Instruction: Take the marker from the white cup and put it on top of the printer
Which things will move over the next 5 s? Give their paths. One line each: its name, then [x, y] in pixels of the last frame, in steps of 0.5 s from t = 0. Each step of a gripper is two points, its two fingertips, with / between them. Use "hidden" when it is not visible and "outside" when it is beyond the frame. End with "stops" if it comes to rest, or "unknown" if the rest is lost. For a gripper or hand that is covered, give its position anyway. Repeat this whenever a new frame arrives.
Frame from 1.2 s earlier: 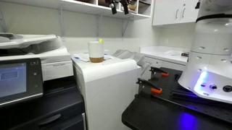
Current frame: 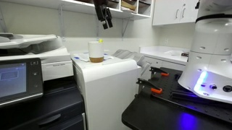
gripper: [110, 28]/[106, 29] [100, 35]/[99, 36] [99, 39]/[99, 39] [98, 44]/[98, 43] [98, 44]/[98, 44] [97, 37]/[97, 37] [96, 37]/[98, 36] [95, 39]/[99, 38] [94, 42]/[97, 41] [95, 45]/[99, 44] [96, 46]/[99, 45]

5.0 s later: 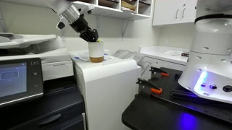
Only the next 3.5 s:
yellow marker: [96, 48] [95, 39] [101, 32] [103, 30] [96, 39] [92, 47] [93, 55] [93, 55]
gripper: [96, 46]/[99, 45] [95, 37]/[98, 37] [102, 26]/[104, 26] [108, 30]/[109, 30] [98, 42]/[97, 42] [96, 45]/[94, 46] [98, 43]/[93, 45] [103, 38]/[98, 39]

